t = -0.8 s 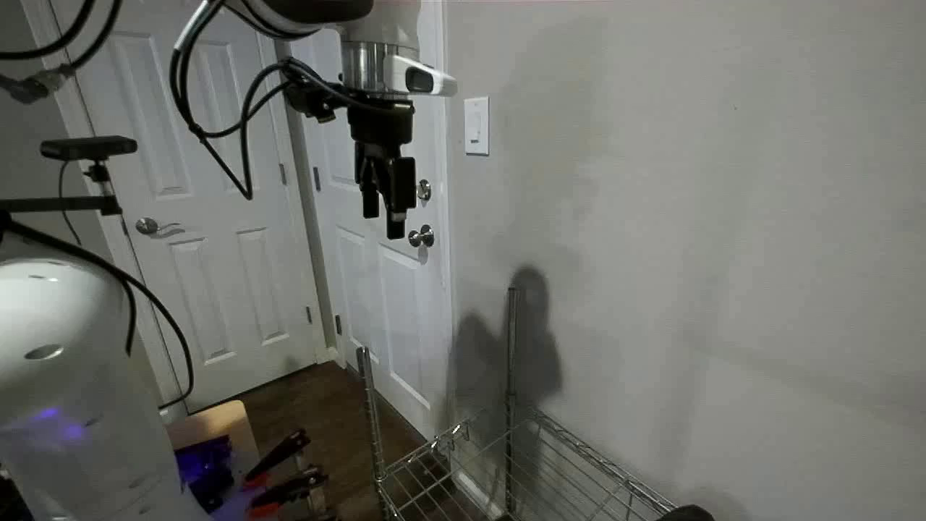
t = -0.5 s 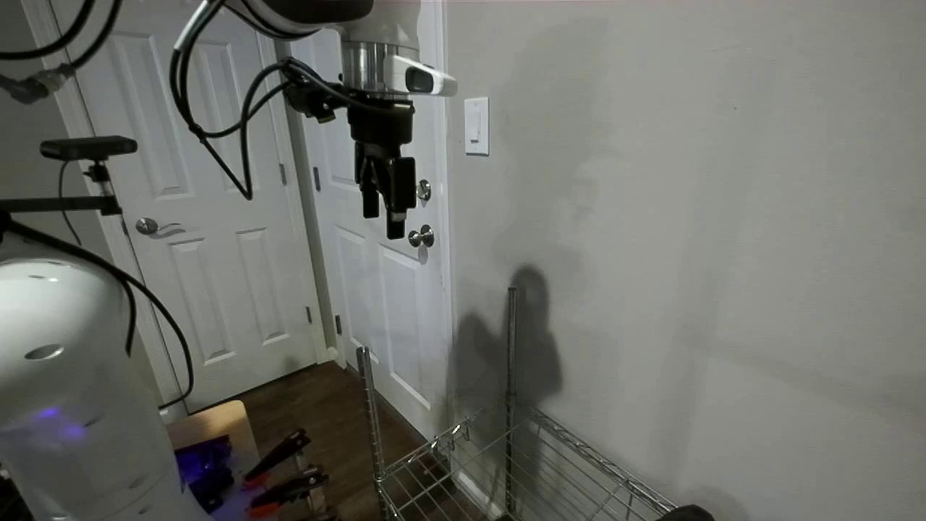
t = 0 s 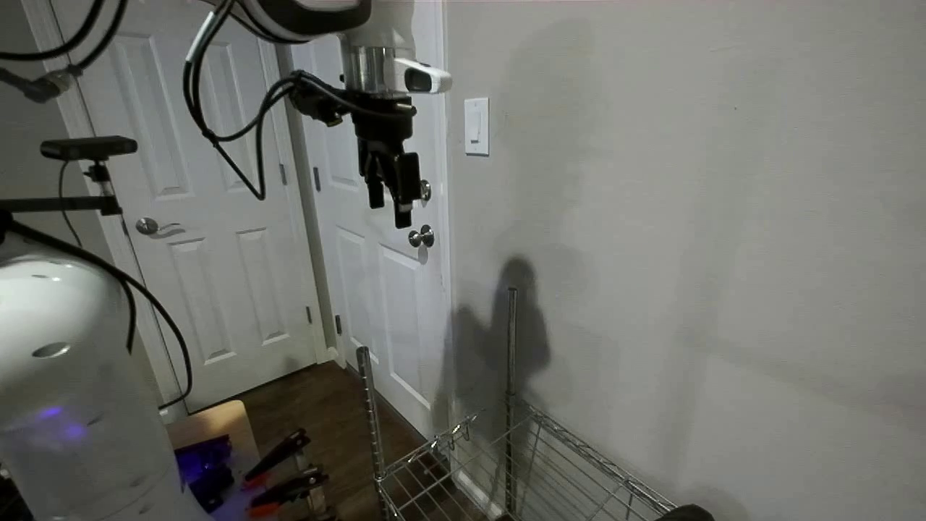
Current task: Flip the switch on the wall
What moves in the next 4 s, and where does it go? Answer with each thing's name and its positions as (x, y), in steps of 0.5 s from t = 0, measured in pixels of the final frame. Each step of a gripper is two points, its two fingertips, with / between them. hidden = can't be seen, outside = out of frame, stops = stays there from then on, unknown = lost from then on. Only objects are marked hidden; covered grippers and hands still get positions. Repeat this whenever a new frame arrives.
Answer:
black two-finger gripper: (376, 207)/(404, 226) (393, 191)/(424, 204) (407, 178)/(440, 186) (416, 170)/(451, 172) (425, 162)/(462, 159) (434, 155)/(457, 154) (443, 149)/(453, 148) (455, 145)/(460, 144) (469, 142)/(473, 140)

